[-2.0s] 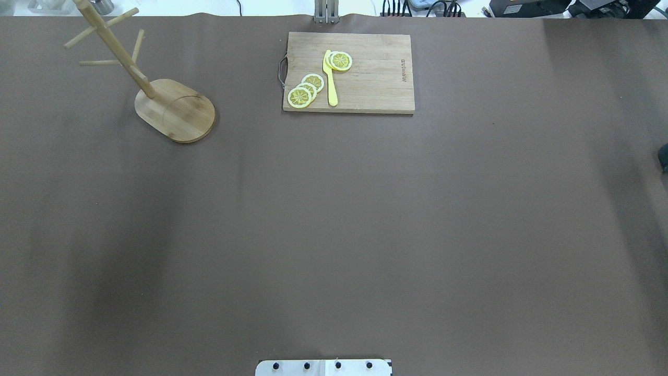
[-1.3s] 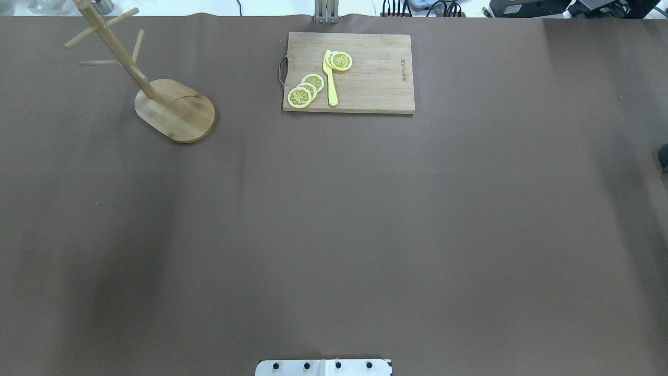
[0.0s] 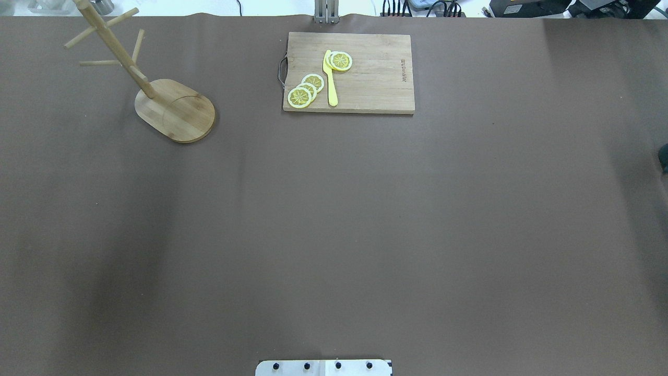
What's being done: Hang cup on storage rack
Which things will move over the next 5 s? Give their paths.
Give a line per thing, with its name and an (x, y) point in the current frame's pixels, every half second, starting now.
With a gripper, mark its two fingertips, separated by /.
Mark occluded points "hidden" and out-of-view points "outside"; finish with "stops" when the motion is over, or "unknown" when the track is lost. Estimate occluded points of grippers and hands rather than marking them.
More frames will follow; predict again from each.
blue mug with yellow interior: (665, 159) (665, 159) (665, 159) (665, 159) (665, 159) (617, 146) (550, 128) (417, 160) (345, 194) (317, 206) (309, 210)
robot's right gripper: outside outside outside outside outside outside (571, 129)/(573, 129) (437, 162)/(439, 163) (369, 194)/(371, 194) (338, 206)/(339, 207) (325, 208)/(335, 210)

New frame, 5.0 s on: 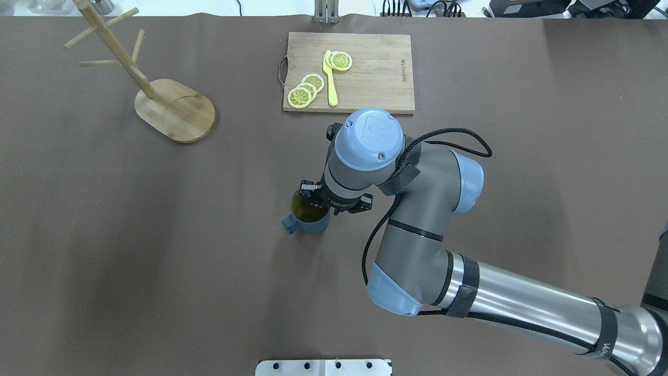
robot's left gripper: outside outside (58, 159)/(94, 160) (121, 168)/(155, 174) (178, 175)/(210, 188) (226, 172)/(247, 194) (251, 186)/(269, 213) (260, 203)/(275, 232) (268, 210)/(283, 238) (278, 216)/(294, 244) (285, 222)/(297, 243)
robot's right gripper: (325, 208)/(335, 210) (346, 171)/(385, 182) (422, 138)/(462, 150) (477, 127)/(517, 134) (518, 112)/(557, 116) (528, 106)/(567, 110) (529, 107)/(567, 112) (530, 109)/(569, 113) stops

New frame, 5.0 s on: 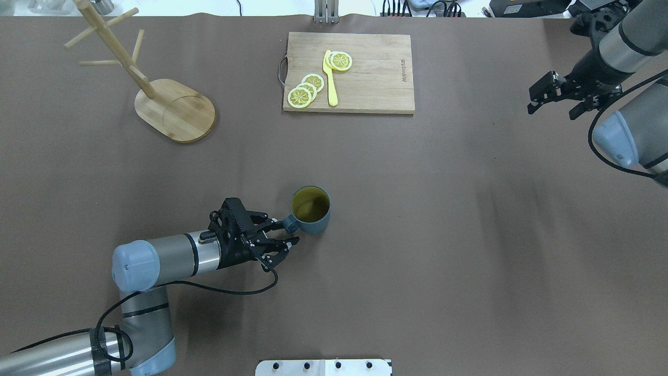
blue mug with yellow interior: (309, 210) (303, 208) (273, 149) (237, 92) (205, 62) (187, 37) (176, 24) (163, 18) (149, 15) (139, 23) (136, 28)
robot's left gripper: (285, 222)/(297, 243) (290, 235)/(294, 242) (275, 182)/(280, 187) (237, 113)/(241, 113) (214, 85)/(215, 79) (200, 51)/(197, 43) (184, 30)/(179, 21) (169, 18)/(162, 8) (156, 17)/(149, 8) (142, 30)/(135, 21) (143, 38)/(129, 21)

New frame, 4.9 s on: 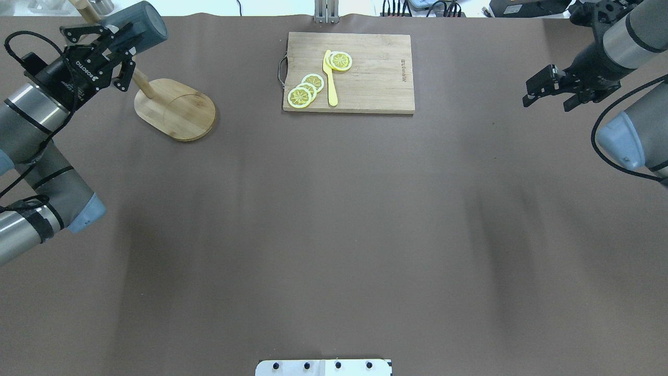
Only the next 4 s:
robot's left gripper: (141, 33)/(133, 24) (146, 52)/(113, 12) (115, 74)/(83, 35) (81, 84)/(66, 59) (3, 69)/(22, 63) outside outside outside outside
robot's right gripper: (525, 104)/(563, 108) (524, 104)/(562, 108) (524, 105)/(562, 108) (533, 96)/(571, 99) (552, 80)/(592, 84) (584, 70)/(626, 70) (642, 71)/outside outside outside

